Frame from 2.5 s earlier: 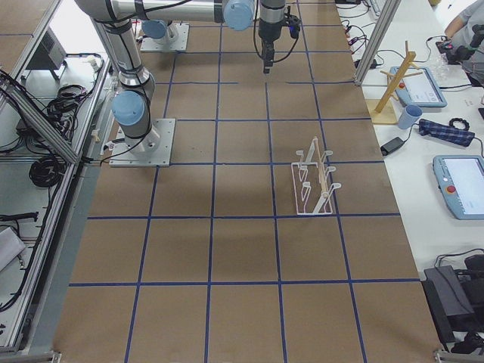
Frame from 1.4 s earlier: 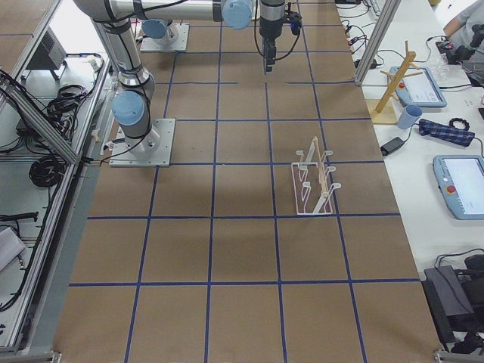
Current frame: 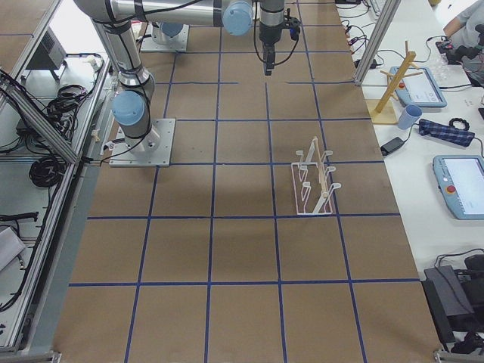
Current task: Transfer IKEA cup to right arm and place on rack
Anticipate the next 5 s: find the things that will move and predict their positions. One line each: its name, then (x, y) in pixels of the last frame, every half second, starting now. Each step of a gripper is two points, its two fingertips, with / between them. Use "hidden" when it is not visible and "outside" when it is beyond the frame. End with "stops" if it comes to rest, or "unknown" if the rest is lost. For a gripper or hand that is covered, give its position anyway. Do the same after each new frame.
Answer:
robot's left gripper: outside outside outside outside outside/(248, 2) (254, 3)/(250, 5) (254, 3)/(253, 3) outside outside (259, 2)/(259, 2) (254, 7)/(255, 6)
robot's right gripper: (266, 61)/(268, 75) (266, 61)/(268, 76) (266, 61)/(268, 76) (265, 61)/(267, 76) (265, 62)/(267, 76) (265, 62)/(267, 76) (265, 62)/(267, 77) (265, 62)/(267, 77) (264, 61)/(266, 76) (263, 54)/(268, 70) (259, 36)/(270, 54)

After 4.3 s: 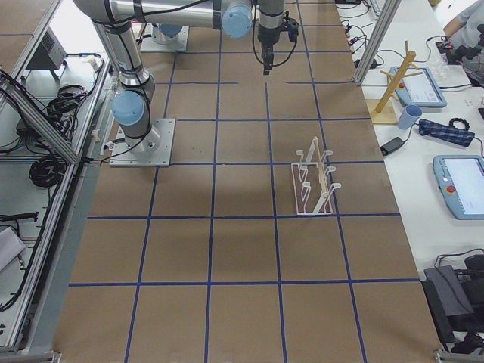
robot's left gripper: (260, 1)/(261, 1) (256, 5)/(256, 4) (252, 11)/(253, 11) (250, 17)/(250, 16) (247, 16)/(248, 15) (248, 14)/(248, 14) (245, 13)/(245, 13) stops
robot's right gripper: (264, 57)/(267, 73) (261, 44)/(269, 62) (257, 24)/(270, 41) (257, 12)/(276, 24) outside/(274, 5) (245, 2)/(265, 12) (247, 5)/(268, 14) (249, 6)/(269, 16) (245, 2)/(264, 14) (243, 4)/(261, 16) (241, 4)/(258, 17)

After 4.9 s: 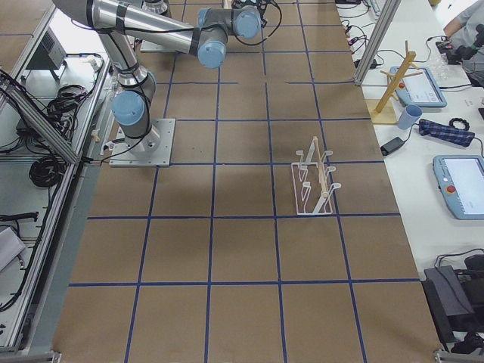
light blue cup: hidden hidden hidden hidden hidden (261, 72) (269, 116) (280, 135) (288, 145) (295, 146) (297, 149)
robot's left gripper: (243, 12)/(244, 12) (243, 12)/(244, 12) (244, 11)/(244, 11) (241, 10)/(252, 0) outside outside outside outside outside outside/(247, 2) outside/(249, 1)
robot's right gripper: (241, 4)/(259, 17) (241, 5)/(256, 16) (242, 5)/(256, 15) (242, 5)/(256, 15) (249, 24)/(263, 33) (254, 69)/(267, 78) (263, 115)/(277, 123) (274, 136)/(289, 144) (281, 139)/(297, 147) (287, 140)/(303, 148) (290, 143)/(305, 151)

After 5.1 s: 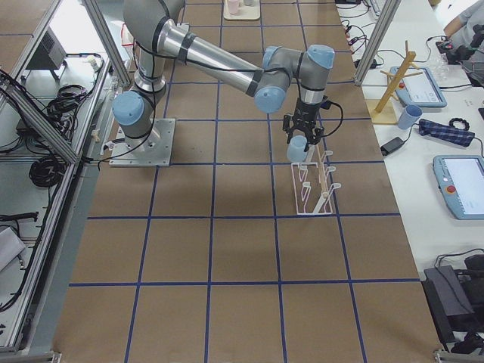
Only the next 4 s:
light blue cup: (297, 150) (297, 159) stops
robot's right gripper: (290, 144)/(306, 151) (292, 147)/(308, 155) (295, 139)/(316, 149) (289, 87)/(307, 97) (277, 53)/(285, 65) (273, 56)/(276, 69) (270, 53)/(270, 68) (274, 49)/(274, 65) (273, 53)/(273, 68)

